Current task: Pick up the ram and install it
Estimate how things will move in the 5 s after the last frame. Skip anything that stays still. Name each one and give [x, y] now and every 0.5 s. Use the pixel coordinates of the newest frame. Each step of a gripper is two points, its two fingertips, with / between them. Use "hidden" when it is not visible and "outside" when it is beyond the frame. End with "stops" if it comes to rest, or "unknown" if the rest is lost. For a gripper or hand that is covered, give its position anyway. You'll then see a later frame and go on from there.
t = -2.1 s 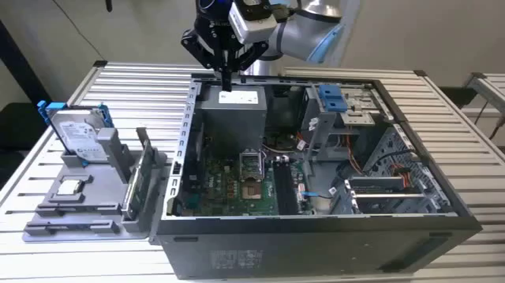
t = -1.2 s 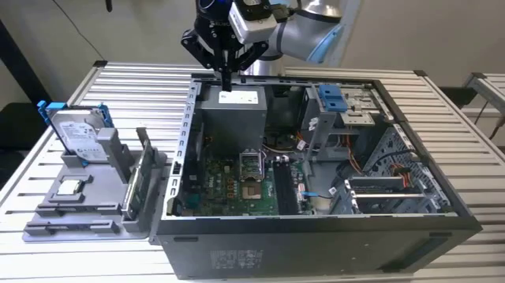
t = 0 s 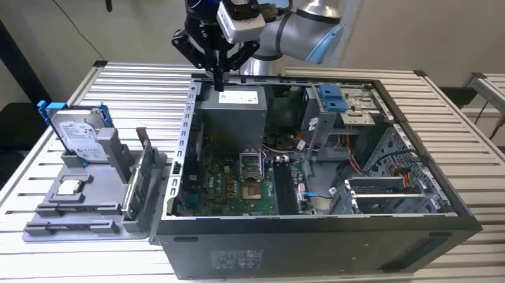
gripper: [220, 89]/[220, 89] [213, 89]/[213, 89] [207, 89]/[207, 89] [203, 89]/[202, 89] [199, 89]/[198, 89] [195, 89]/[194, 89] [191, 89]/[191, 89] [188, 89]/[188, 89] [185, 89]/[185, 89] [182, 89]/[181, 89] [178, 89]/[178, 89]

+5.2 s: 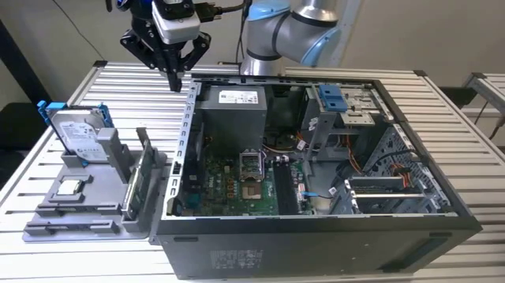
gripper: [178, 90]/[177, 90] [176, 90]/[176, 90] [173, 90]/[173, 90] [170, 90]/[169, 90] [167, 90]/[167, 90] [164, 90]/[163, 90] [161, 90]/[161, 90] [158, 90]/[158, 90] [156, 90]/[156, 90] [153, 90]/[153, 90] [149, 90]/[149, 90]

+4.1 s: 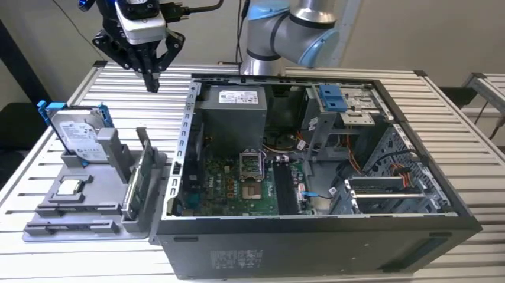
gripper: [155, 90]/[155, 90] [153, 90]/[152, 90] [148, 90]/[147, 90] [137, 90]/[137, 90] [128, 90]/[128, 90] [120, 91]/[119, 91] [113, 92]/[113, 92] [107, 93]/[107, 93] [101, 93]/[101, 93] [93, 94]/[93, 94] [86, 94]/[85, 94]

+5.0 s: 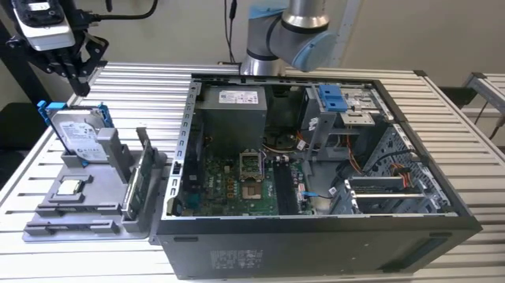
gripper: [86, 94]/[85, 94] [78, 95]/[77, 95] [72, 96]/[71, 96] [70, 96]/[70, 96] [67, 97]/[67, 97] [62, 100]/[62, 100] [59, 105]/[59, 105] [53, 113]/[53, 113] [47, 123]/[46, 123] [40, 134]/[40, 134] [33, 146]/[32, 146]

